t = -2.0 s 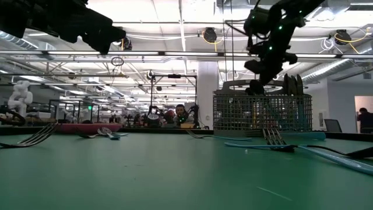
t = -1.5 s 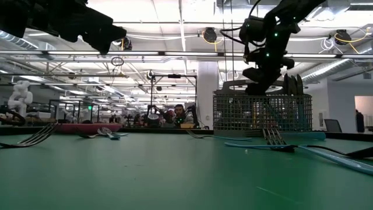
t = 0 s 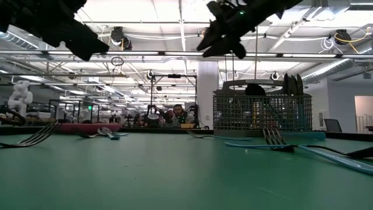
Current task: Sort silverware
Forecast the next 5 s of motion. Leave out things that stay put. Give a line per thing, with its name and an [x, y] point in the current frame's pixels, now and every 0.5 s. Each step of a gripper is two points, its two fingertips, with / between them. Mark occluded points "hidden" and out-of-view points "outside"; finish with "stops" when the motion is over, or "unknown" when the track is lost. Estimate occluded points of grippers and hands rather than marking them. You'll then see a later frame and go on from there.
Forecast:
blue-handled fork: [110, 134] [110, 134] [110, 134] [110, 134] [111, 134] [112, 135] [140, 109] [176, 78] [224, 65] [255, 66] [272, 80]
robot's left gripper: [108, 49]/[97, 40] [98, 50]/[90, 44] [98, 51]/[91, 45] [98, 51]/[91, 45] [99, 50]/[91, 45] [99, 49]/[92, 43] [97, 48]/[89, 42] [90, 46]/[80, 38] [85, 46]/[76, 38] [87, 47]/[78, 40] [87, 47]/[78, 40]
robot's right gripper: [197, 50]/[201, 56] [152, 80]/[159, 84] [107, 111]/[116, 114] [107, 125]/[117, 126] [108, 137]/[117, 137] [117, 141]/[117, 141] [137, 112]/[137, 112] [171, 82]/[171, 82] [222, 68]/[222, 68] [250, 63]/[250, 63] [269, 80]/[269, 80]

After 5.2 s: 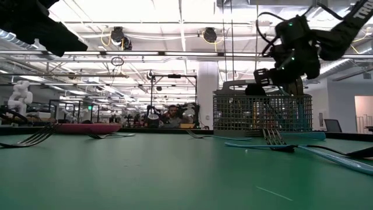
blue-handled fork: [279, 86] [281, 86] [277, 96] [276, 105] stops
robot's left gripper: [87, 47]/[78, 40] [89, 46]/[81, 41] [92, 38]/[84, 33] [91, 38]/[82, 32] [91, 39]/[82, 32] [90, 38]/[81, 31] [89, 33]/[79, 25] [89, 32]/[79, 23] [90, 28]/[80, 19] [89, 26]/[77, 16] [88, 26]/[76, 16]
robot's right gripper: [275, 83]/[275, 83] [275, 74]/[275, 74] [271, 85]/[271, 85] [268, 86]/[272, 85] [261, 66]/[268, 65] [230, 27]/[237, 27] outside [206, 5]/[211, 20] [229, 75]/[237, 86] [250, 93]/[257, 99] [293, 114]/[294, 115]

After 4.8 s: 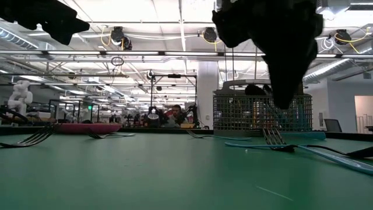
blue-handled spoon: [307, 149] [307, 149] [307, 149] [301, 139] [270, 89] [230, 36] [212, 22] [233, 41] [265, 55] [288, 66] [287, 76]
robot's left gripper: [88, 26]/[76, 16] [88, 26]/[76, 16] [88, 26]/[76, 16] [88, 26]/[76, 16] [88, 26]/[76, 16] [88, 26]/[76, 16] [88, 27]/[76, 18] [89, 30]/[78, 21] [89, 31]/[78, 21] [118, 18]/[114, 8] [136, 24]/[132, 14]
robot's right gripper: [280, 104]/[283, 107] [303, 129]/[303, 128] [307, 151]/[307, 148] [322, 160]/[322, 160] [309, 126]/[309, 126] [220, 38]/[220, 38] [213, 29]/[213, 29] [242, 43]/[242, 43] [266, 44]/[266, 44] [295, 59]/[295, 59] [289, 66]/[289, 66]

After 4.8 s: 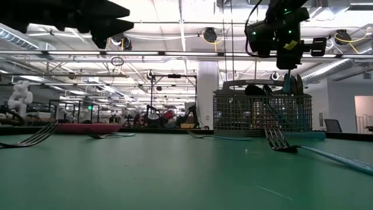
blue-handled spoon: [288, 72] [284, 83] [282, 96] [282, 97] [283, 104] stops
robot's left gripper: [132, 24]/[129, 14] [137, 26]/[133, 16] [137, 28]/[133, 18] [136, 27]/[132, 17] [137, 26]/[132, 17] [136, 20]/[130, 9] [133, 5]/outside [97, 17]/outside outside outside outside
robot's right gripper: [291, 62]/[291, 62] [283, 74]/[283, 74] [276, 85]/[276, 85] [277, 87]/[275, 87] [277, 69]/[267, 68] [243, 44]/[240, 39] outside outside outside [172, 26]/[183, 30] [174, 14]/[182, 27]

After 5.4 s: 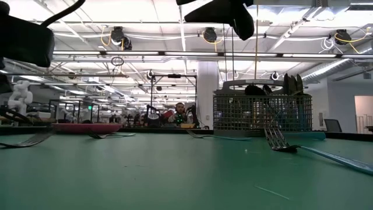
blue-handled fork: [22, 141] [26, 121] [66, 18] [91, 12] [125, 13] [131, 15] [140, 19] [171, 25] [200, 19] [215, 53] [231, 76]
robot's left gripper: outside [7, 134]/[7, 134] outside outside outside outside outside outside [127, 11]/[127, 5] [114, 21]/[111, 12] [119, 31]/[116, 24]
robot's right gripper: [178, 3]/[185, 18] [179, 6]/[186, 20] [178, 6]/[185, 19] outside outside outside outside outside outside [209, 41]/[209, 41] [224, 66]/[224, 66]

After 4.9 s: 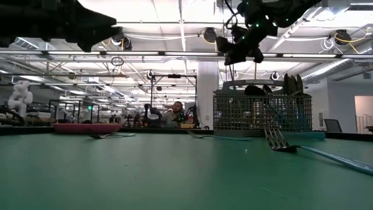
blue-handled fork: [231, 73] [235, 93] [236, 103] stops
robot's left gripper: [119, 28]/[116, 20] [119, 33]/[115, 24] [119, 32]/[115, 23] [119, 29]/[114, 20] [119, 29]/[114, 19] [117, 34]/[111, 24] [117, 34]/[111, 23] [117, 34]/[111, 24] [117, 37]/[111, 27] stops
robot's right gripper: [224, 64]/[224, 64] [229, 81]/[229, 81] [232, 85]/[232, 85] [232, 82]/[238, 83] [223, 45]/[231, 52] [297, 42]/[299, 54] outside outside outside outside outside

